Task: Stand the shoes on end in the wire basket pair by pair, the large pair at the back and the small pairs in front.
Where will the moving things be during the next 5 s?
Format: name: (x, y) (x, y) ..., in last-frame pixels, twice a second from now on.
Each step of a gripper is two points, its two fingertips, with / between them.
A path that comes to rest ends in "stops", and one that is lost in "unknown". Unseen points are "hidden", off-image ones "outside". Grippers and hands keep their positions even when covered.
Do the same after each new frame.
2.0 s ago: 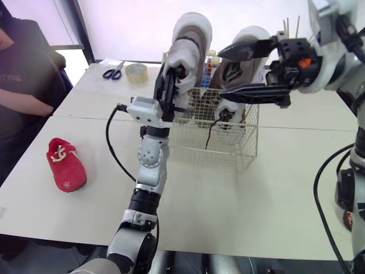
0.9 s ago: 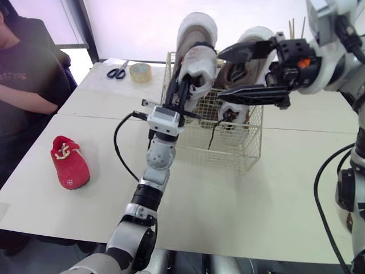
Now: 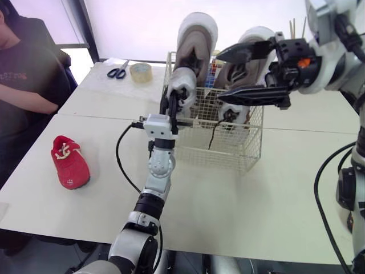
small white shoe: (182, 96) (183, 99) (184, 103) (185, 106) (184, 106) stops
small red shoe: (71, 163) (70, 163) (70, 164) (69, 164) (68, 166) (68, 166) (67, 168) stops
left gripper: (167, 87)/(174, 91) (154, 93)/(167, 101) (141, 100)/(161, 112) (135, 106)/(157, 122) (152, 116)/(165, 135) (157, 127)/(172, 146) (158, 123)/(174, 141) (159, 119)/(177, 137) (161, 117)/(179, 135) (161, 115)/(180, 133) (161, 112)/(181, 130)
right gripper: (216, 56)/(217, 96) (228, 61)/(225, 97) (240, 65)/(234, 98) (260, 78)/(255, 104) (303, 119)/(308, 123) outside outside outside outside outside outside

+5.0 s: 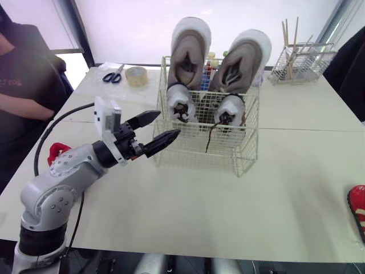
left gripper: (161, 112)/(181, 130) (160, 110)/(180, 127) (159, 106)/(180, 123) (158, 102)/(179, 120) (160, 97)/(181, 116) (169, 101)/(189, 120) (171, 101)/(192, 119) (172, 101)/(193, 117) (171, 101)/(193, 117) (171, 101)/(193, 116) (171, 99)/(193, 114)

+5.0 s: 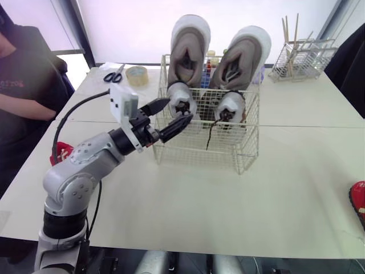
small red shoe: (363, 207) (362, 206) (356, 184) (348, 111) (333, 57) (292, 81) (251, 104) (217, 123) (212, 121) (211, 118) (209, 115)
left gripper: (171, 99)/(193, 114) (170, 96)/(193, 112) (168, 93)/(190, 110) (166, 76)/(189, 97) (164, 63)/(185, 86) (158, 65)/(175, 82) (151, 67)/(164, 79) (151, 74)/(160, 81) (173, 104)/(181, 105) (182, 110)/(190, 111) (190, 115)/(199, 117)
right gripper: outside outside outside outside (338, 69)/(347, 64) (302, 79)/(306, 79) (266, 90)/(266, 94) (236, 97)/(233, 106) (226, 91)/(230, 101) (223, 86)/(229, 98) (220, 81)/(227, 95)

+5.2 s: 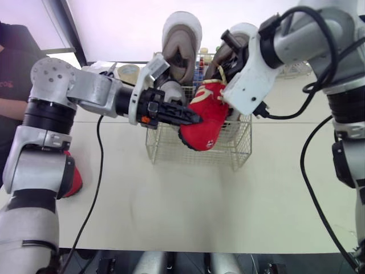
small red shoe: (209, 114) (208, 108) (180, 91) (182, 81) (191, 83) (195, 87) (204, 95) (218, 107) (223, 118) (228, 129) (231, 133)
left gripper: (194, 118)/(202, 120) (189, 122)/(197, 124) (167, 116)/(173, 118) (169, 115)/(176, 115) (177, 116)/(183, 117) (176, 119)/(185, 126) (159, 116)/(171, 131) (137, 108)/(150, 126) (132, 106)/(146, 123) (126, 104)/(142, 120) (87, 108)/(100, 118)
right gripper: (219, 79)/(227, 94) (207, 62)/(231, 98) (259, 33)/(266, 70) (213, 77)/(259, 94) (202, 73)/(224, 97) (190, 76)/(205, 98) (192, 89)/(203, 100) (208, 105)/(214, 112) (219, 110)/(224, 128) (231, 114)/(235, 145) (221, 95)/(232, 138)

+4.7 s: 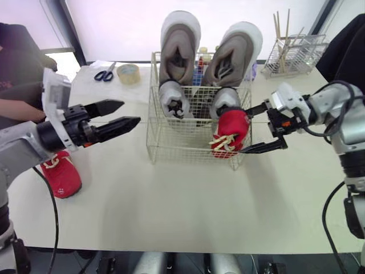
small red shoe: (230, 134) (232, 133) (232, 133) (232, 133) (233, 134) (235, 134) stops
small red shoe: (60, 172) (59, 173) (58, 173) (59, 173) (79, 138) (113, 82) (145, 66) (176, 100) (185, 119) (180, 124) (174, 129)
left gripper: (124, 103)/(141, 119) (62, 112)/(72, 117) (40, 128)/(46, 129) (43, 150)/(49, 151) (62, 118)/(68, 120) (91, 51)/(99, 54) (121, 31)/(132, 36) (164, 71)/(172, 84) (172, 97)/(179, 113) (141, 100)/(157, 117) (110, 104)/(135, 122)
right gripper: (235, 116)/(240, 151) (212, 81)/(228, 130) (199, 74)/(221, 127) (193, 86)/(218, 137) (196, 86)/(217, 134) (203, 78)/(217, 123) (208, 75)/(218, 118) (211, 78)/(220, 117) (219, 80)/(225, 119) (228, 81)/(233, 119) (238, 82)/(240, 119)

